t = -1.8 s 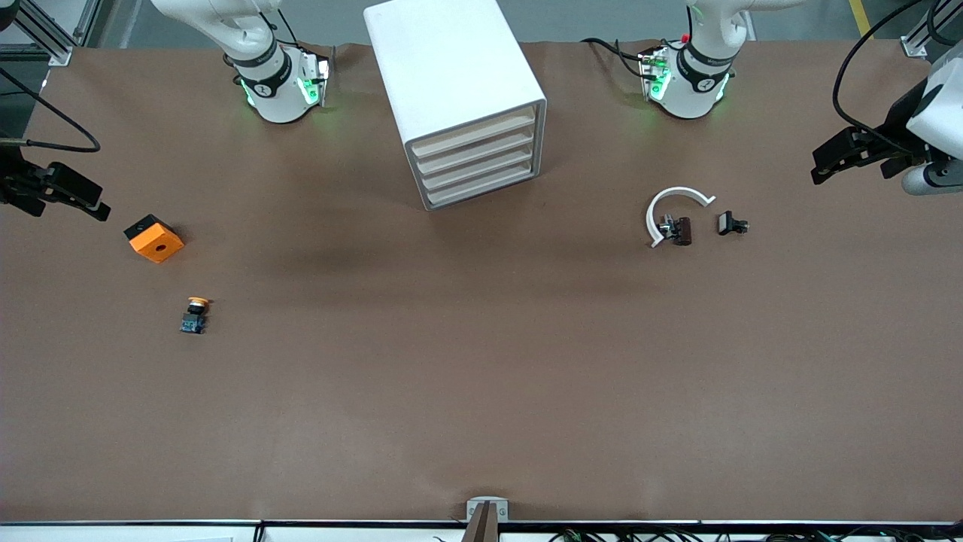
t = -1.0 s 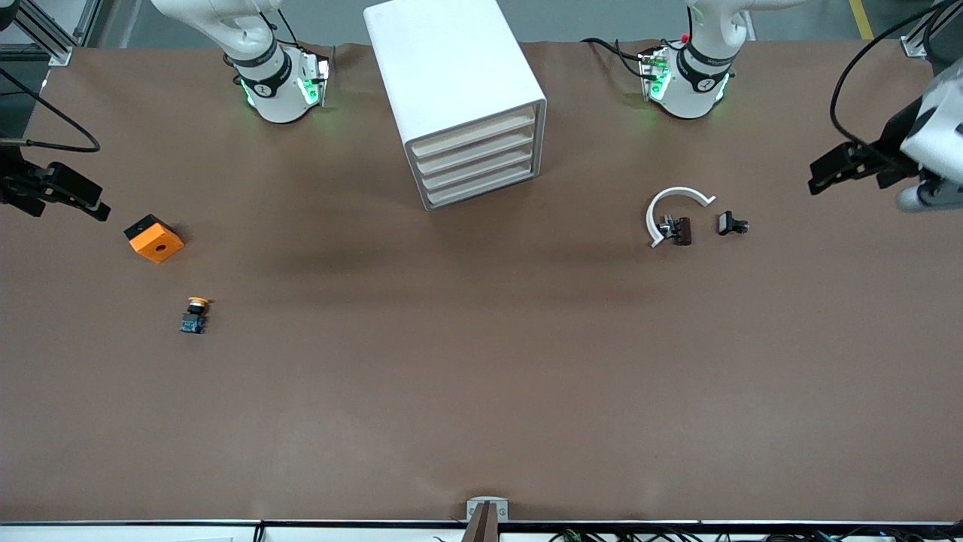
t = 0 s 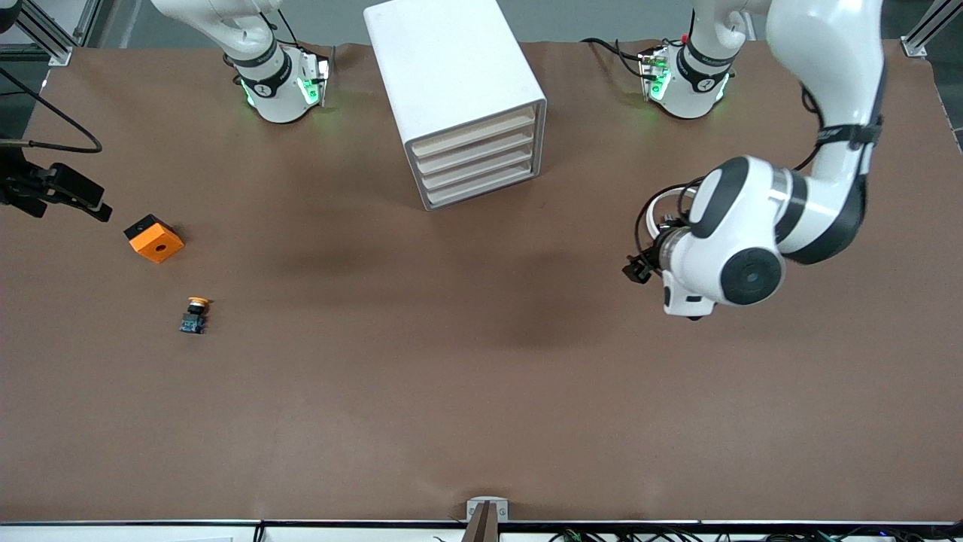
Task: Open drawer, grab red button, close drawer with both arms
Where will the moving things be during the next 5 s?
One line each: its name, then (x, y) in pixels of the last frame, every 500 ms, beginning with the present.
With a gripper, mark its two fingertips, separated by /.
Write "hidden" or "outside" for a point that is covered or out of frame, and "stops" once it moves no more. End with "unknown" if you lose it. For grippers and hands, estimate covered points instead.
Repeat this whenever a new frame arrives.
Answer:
red push button: hidden hidden hidden hidden hidden hidden (477, 149) (487, 175) (495, 197) stops
white drawer: (459, 102) (459, 102) (459, 102) (459, 102) (459, 102) (459, 102) (466, 123) (475, 149) (483, 170) stops
robot's left gripper: (630, 258)/(664, 226) (560, 239)/(576, 200) (505, 197)/(509, 165) (498, 178)/(498, 156) (494, 162)/(493, 144) (489, 151)/(488, 142) (494, 163)/(494, 159) (515, 206)/(515, 201) (518, 231)/(518, 213) (546, 279)/(551, 237) (637, 309)/(649, 258)
robot's right gripper: (47, 213)/(107, 216) (48, 213)/(108, 217) (48, 213)/(109, 217) (50, 214)/(110, 218) (50, 214)/(110, 218) (50, 214)/(110, 218) (62, 219)/(122, 221) (93, 229)/(153, 229) (252, 202)/(305, 218) (372, 183)/(414, 210) (442, 181)/(475, 211)

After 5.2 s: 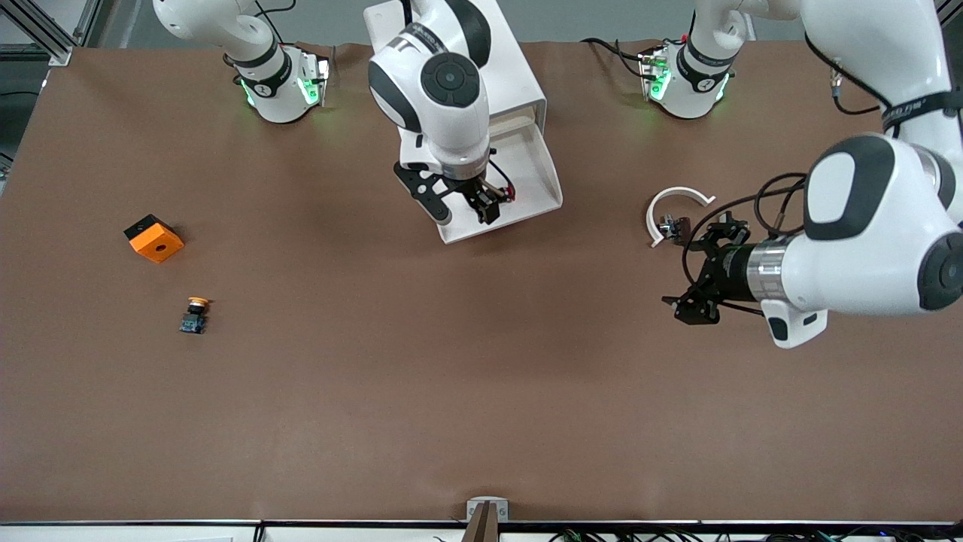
red push button: (495, 197) (495, 197) (495, 197) (495, 197) (478, 197) (383, 230) (269, 271) (231, 297) (236, 306) stops
white drawer: (483, 170) (483, 170) (483, 170) (483, 170) (483, 170) (483, 170) (483, 170) (483, 170) (475, 146) (461, 107) (459, 102)
robot's left gripper: (668, 298)/(687, 249) (709, 275)/(754, 246) (729, 261)/(780, 238) (700, 250)/(753, 231) (674, 259)/(728, 244) (619, 284)/(669, 273) (540, 285)/(584, 273) (492, 256)/(532, 245) (473, 217)/(512, 207) (458, 184)/(495, 171) (457, 179)/(493, 164)
robot's right gripper: (453, 186)/(483, 218) (464, 186)/(490, 220) (469, 185)/(494, 218) (477, 195)/(488, 210) (465, 194)/(477, 209) (345, 222)/(366, 231) (234, 284)/(256, 282) (216, 320)/(235, 316) (226, 324)/(245, 321) stops

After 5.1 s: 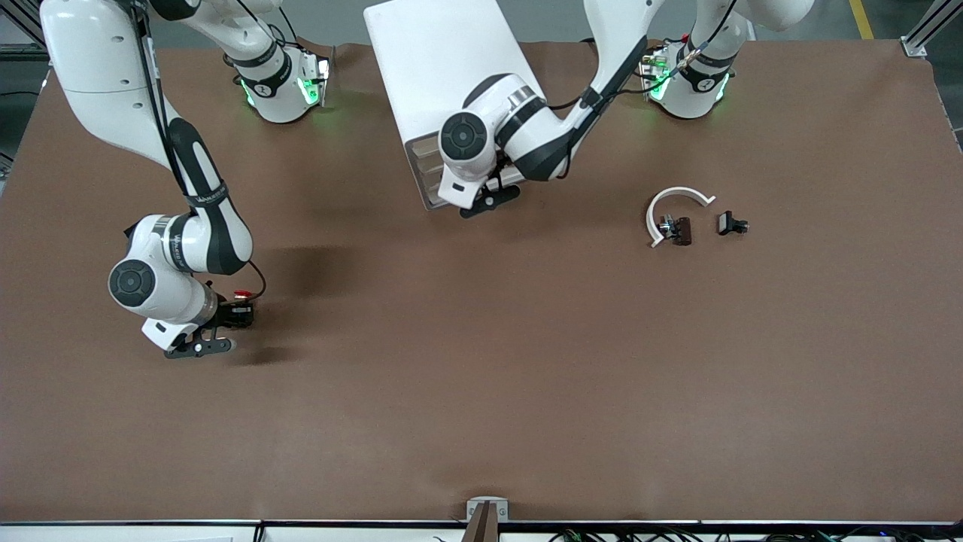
robot's left gripper: (460, 185)/(496, 169) (516, 258)/(554, 236) (598, 299)/(640, 275) (653, 288)/(699, 266) (719, 257)/(773, 239) (777, 213)/(840, 205) (817, 175)/(882, 170) (814, 175)/(879, 170) (815, 170)/(880, 165) stops
robot's right gripper: (228, 323)/(246, 321) (210, 322)/(249, 316) (188, 308)/(232, 303) (153, 268)/(203, 265) (110, 233)/(165, 230) (59, 213)/(121, 211) stops

